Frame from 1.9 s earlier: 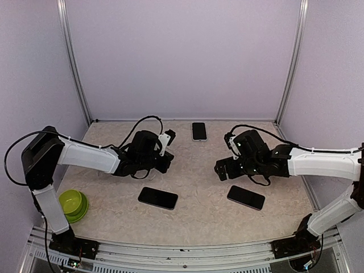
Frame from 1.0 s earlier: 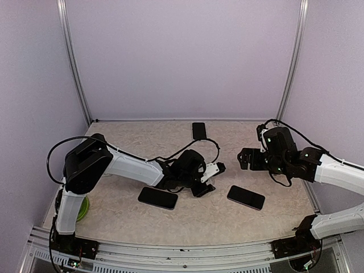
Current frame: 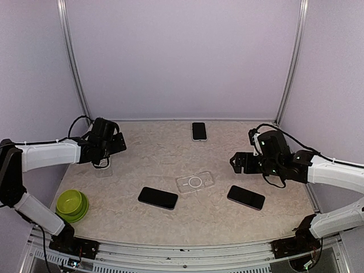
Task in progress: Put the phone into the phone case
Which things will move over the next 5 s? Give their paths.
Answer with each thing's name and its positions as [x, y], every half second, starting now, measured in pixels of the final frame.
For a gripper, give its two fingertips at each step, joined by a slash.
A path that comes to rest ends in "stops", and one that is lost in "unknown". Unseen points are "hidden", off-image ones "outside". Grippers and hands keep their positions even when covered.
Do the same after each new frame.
clear phone case with white ring: [104, 165] [104, 165] [104, 165] [105, 164] [116, 160] [132, 156] [147, 155] [162, 154] [169, 154] stops
robot's left gripper: [100, 148]/[121, 141] [86, 167]/[103, 155] [92, 174]/[104, 166] [98, 174]/[105, 169] [112, 173]/[113, 173] [134, 165]/[135, 165] [160, 165]/[161, 164] [166, 167]/[175, 158] [145, 162]/[162, 147] [127, 171]/[146, 159] [118, 178]/[136, 168]
robot's right gripper: [231, 161]/[251, 161] [230, 163]/[250, 163] [230, 163]/[250, 164] [230, 163]/[249, 164] [230, 164]/[249, 164] [231, 165]/[250, 165] [235, 165]/[255, 165] [233, 170]/[252, 169] [201, 191]/[219, 178] [166, 203]/[180, 183] [160, 209]/[169, 188]

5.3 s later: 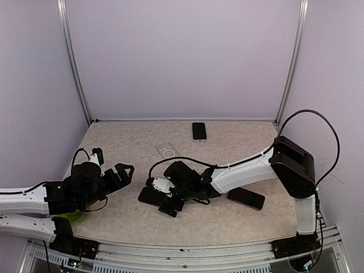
robot's left gripper: [116, 177]/[133, 168] [117, 178]/[134, 169] [112, 182]/[129, 171] [112, 186]/[128, 175] [116, 185]/[132, 176] [120, 185]/[137, 179] [124, 183]/[139, 177] [140, 188]/[150, 184] [149, 192]/[156, 190] [152, 195]/[155, 194] [154, 195]/[155, 194]
robot's right gripper: [160, 211]/[168, 190] [159, 211]/[166, 191] [160, 209]/[167, 190] [161, 208]/[167, 191] [161, 206]/[166, 192] [167, 209]/[173, 193] [169, 208]/[174, 191] [166, 207]/[171, 188] stops

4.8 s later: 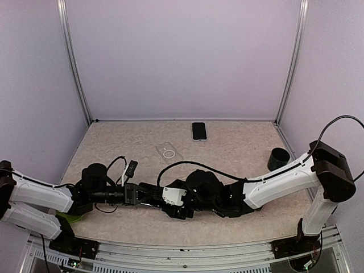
black phone: [158, 196] [159, 195] [159, 190] [159, 193] [157, 190] [163, 184] [168, 177] [175, 177] [181, 178] [186, 177] [189, 178]
robot's left gripper: [153, 195]/[154, 195] [154, 194]/[155, 194] [155, 187]/[156, 187] [154, 191]/[154, 191] [151, 190]/[152, 189] [150, 181]/[151, 181] [162, 177]/[163, 177] [176, 176]/[177, 175] [181, 176]/[181, 175] [184, 177]/[184, 176] [187, 178]/[188, 177]
robot's right gripper: [163, 209]/[167, 189] [164, 208]/[168, 188] [170, 197]/[183, 170] [190, 166]/[210, 150] [204, 166]/[226, 156] [211, 162]/[232, 159] [210, 167]/[230, 167] [207, 167]/[226, 167] [204, 170]/[222, 171] [201, 173]/[218, 174] [199, 175]/[216, 176]

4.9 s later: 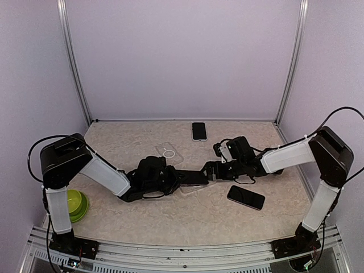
black phone: [189, 177] [190, 178] [190, 179] [189, 180] [187, 182] [185, 183] [186, 180] [184, 185] [185, 187] [188, 187] [189, 188]
clear phone case with white ring: [197, 182] [197, 183] [194, 184] [192, 185] [190, 187] [187, 190] [187, 190] [188, 191] [189, 193] stops
robot's left gripper: [186, 178]/[187, 177] [187, 179]/[188, 177] [189, 179]/[190, 178] [188, 181]/[189, 179] [185, 182]/[186, 181] [181, 183]/[182, 182] [181, 180]/[182, 179] [180, 185]/[181, 184] [183, 186]/[183, 185] stops
robot's right gripper: [200, 174]/[217, 175] [198, 176]/[214, 177] [195, 179]/[210, 179] [194, 179]/[209, 179] [192, 180]/[207, 180] [193, 178]/[208, 178] [196, 177]/[210, 177] [196, 180]/[209, 180] [195, 185]/[208, 186] [191, 185]/[205, 186] [189, 185]/[206, 188]

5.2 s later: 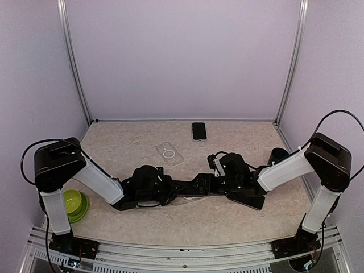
robot's right gripper: [189, 185]/[205, 188] [188, 186]/[205, 188] [186, 185]/[202, 186] [189, 187]/[205, 187] [193, 184]/[209, 185] [199, 187]/[216, 187] [200, 188]/[216, 189] [193, 192]/[208, 192] [192, 192]/[207, 192] [194, 191]/[208, 192] [196, 190]/[209, 192]

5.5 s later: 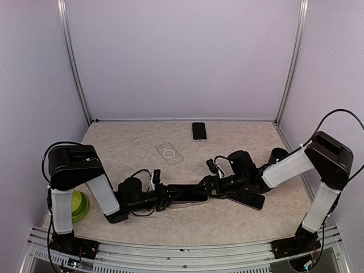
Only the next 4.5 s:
black phone: [188, 193] [188, 195] [189, 194] [190, 191] [192, 190] [193, 188] [195, 187] [197, 186] [199, 190] [201, 193]
clear phone case with white ring: [188, 197] [188, 198] [189, 197] [191, 195] [192, 193] [194, 191] [195, 188] [197, 187] [199, 190] [201, 193]
robot's left gripper: [182, 193]/[183, 193] [183, 196]/[184, 195] [185, 194]/[186, 193] [186, 192]/[186, 191] [185, 192]/[186, 190] [183, 188]/[184, 184] [173, 183]/[176, 178] [167, 180]/[171, 176] [175, 188]/[178, 185] [180, 189]/[180, 188]
robot's right gripper: [193, 191]/[205, 194] [193, 192]/[201, 196] [193, 194]/[198, 197] [194, 193]/[197, 195] [194, 191]/[195, 192] [195, 188]/[195, 188] [199, 187]/[199, 187] [202, 186]/[202, 186] [205, 191]/[205, 190] [208, 195]/[207, 194]

